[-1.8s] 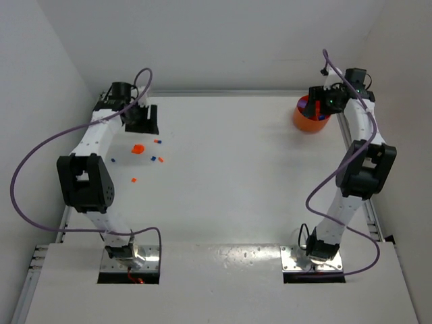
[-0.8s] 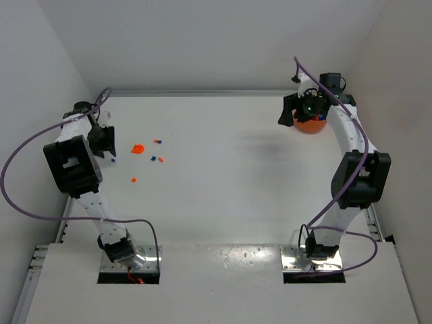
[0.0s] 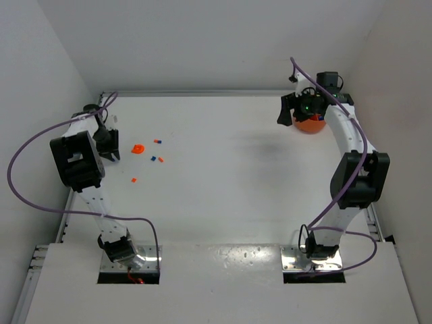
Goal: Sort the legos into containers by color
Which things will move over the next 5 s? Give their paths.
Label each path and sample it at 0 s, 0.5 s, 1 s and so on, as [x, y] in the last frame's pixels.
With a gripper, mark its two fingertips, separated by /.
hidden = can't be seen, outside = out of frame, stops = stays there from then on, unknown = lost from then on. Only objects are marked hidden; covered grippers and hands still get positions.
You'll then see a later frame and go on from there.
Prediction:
robot's left gripper: [112, 159]/[119, 158] [110, 159]/[117, 158] [111, 159]/[116, 158] [113, 160]/[115, 160] [139, 138]/[140, 138] [173, 139]/[173, 138] [179, 142]/[178, 141] [186, 145]/[186, 144] [187, 146]/[187, 145] stops
robot's right gripper: [279, 121]/[293, 115] [279, 121]/[292, 116] [277, 123]/[291, 117] [278, 123]/[291, 117] [263, 124]/[272, 118] [211, 131]/[213, 126] [195, 151]/[195, 147] [192, 146]/[192, 140] [192, 148]/[192, 142] [190, 150]/[190, 144] [189, 147]/[189, 147]

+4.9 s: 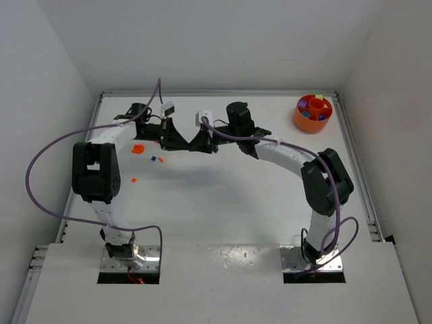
robot's left gripper: [190, 147]/[190, 146] [186, 144]/[186, 139] [161, 105]/[176, 107] [159, 92]/[178, 94] [156, 93]/[176, 95] [156, 93]/[175, 95] [156, 96]/[176, 98] [152, 135]/[165, 137] [141, 155]/[151, 158] [145, 156]/[154, 158] [149, 156]/[158, 158]
robot's right gripper: [189, 148]/[189, 146] [194, 148]/[194, 148] [257, 125]/[257, 125] [323, 110]/[323, 110] [324, 117]/[324, 117] [326, 114]/[327, 115] [324, 113]/[328, 113] [309, 108]/[312, 108] [296, 112]/[299, 111] stops

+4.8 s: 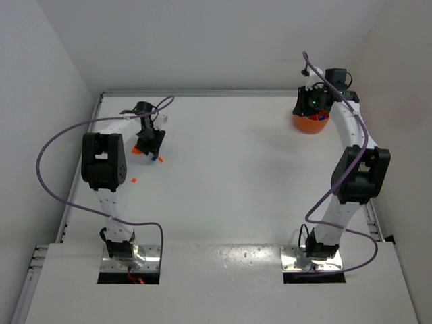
small blue lego: [153, 159] [153, 159] [154, 159] [165, 149] [182, 130] [195, 137] [196, 138] [197, 139] [197, 139] [197, 140] hidden
robot's left gripper: [148, 154]/[157, 156] [150, 156]/[158, 158] [152, 157]/[156, 158] [163, 156]/[165, 156] [182, 127]/[182, 126] [195, 134]/[195, 133] [198, 136]/[197, 135] [198, 136]/[198, 135] [198, 137]/[198, 136] stops
robot's right gripper: [295, 112]/[298, 111] [295, 112]/[298, 111] [295, 112]/[298, 111] [285, 115]/[288, 115] [245, 124]/[248, 121] [209, 137]/[210, 131] [200, 143]/[201, 136] [198, 143]/[199, 135] [198, 141]/[199, 134] [197, 142]/[198, 135] [197, 139]/[197, 138]

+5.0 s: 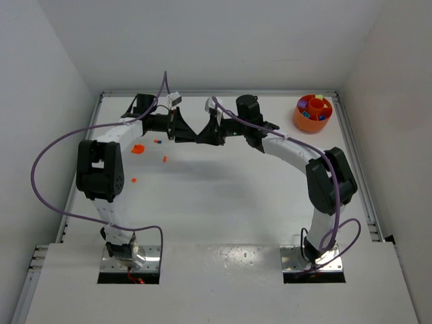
robot's left gripper: [196, 139]/[196, 136] [176, 127]/[184, 122] [174, 93]/[193, 100] [172, 99]/[190, 104] [173, 102]/[192, 107] [169, 103]/[189, 108] [167, 104]/[187, 109] [166, 105]/[186, 110] [146, 122]/[159, 125] [153, 133]/[156, 137] [157, 130]/[158, 137]
robot's right gripper: [197, 139]/[197, 138] [220, 133]/[221, 132] [304, 110]/[305, 110] [323, 116]/[324, 116] [325, 114]/[327, 114] [323, 112]/[329, 113] [324, 111]/[327, 111] [323, 110]/[328, 110] [313, 105]/[323, 104] [306, 109]/[315, 108] [304, 111]/[313, 110]

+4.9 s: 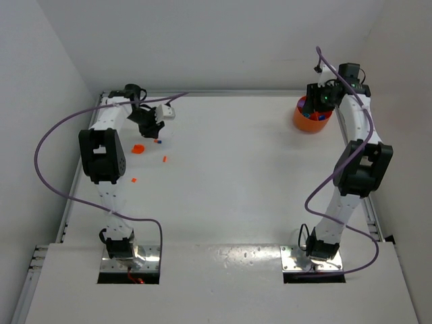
small blue lego: [159, 142] [159, 142] [159, 142] [159, 142] [159, 142] [160, 142] [161, 142] hidden hidden [207, 115] [210, 110]
robot's left gripper: [156, 132]/[157, 138] [162, 135]/[162, 143] [160, 138]/[160, 144] [159, 138]/[159, 143] [159, 138]/[159, 143] [161, 140]/[161, 144] [163, 144]/[163, 146] [185, 114]/[185, 115] [201, 116]/[202, 115] [207, 112]/[208, 111] [210, 107]/[210, 106]
robot's right gripper: [304, 111]/[313, 109] [304, 113]/[313, 112] [305, 114]/[314, 113] [304, 114]/[314, 113] [304, 115]/[314, 114] [304, 115]/[314, 114] [301, 115]/[311, 114] [273, 118]/[280, 116] [253, 127]/[258, 120] [225, 125]/[229, 118] [214, 125]/[218, 117]

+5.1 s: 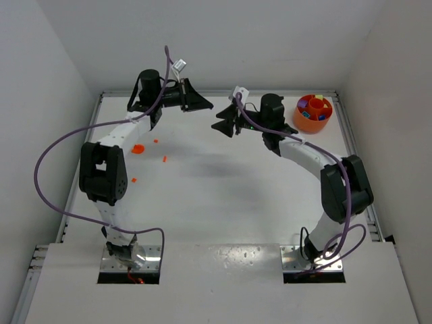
robot's left gripper: [211, 105]/[211, 105] [212, 111]/[212, 111] [212, 114]/[212, 113] [212, 112]/[213, 112] [214, 112]/[214, 112] [214, 115]/[214, 114] [212, 113]/[215, 111] [187, 70]/[202, 78] [171, 86]/[189, 92] [166, 93]/[185, 99] [165, 94]/[184, 100]
robot's right gripper: [213, 125]/[216, 116] [213, 120]/[218, 111] [212, 119]/[217, 110] [211, 119]/[215, 112] [211, 119]/[214, 113] [213, 117]/[214, 115] [215, 118]/[216, 116] [263, 114]/[265, 113] [318, 112]/[320, 111] [323, 112]/[325, 112] [324, 113]/[326, 113]

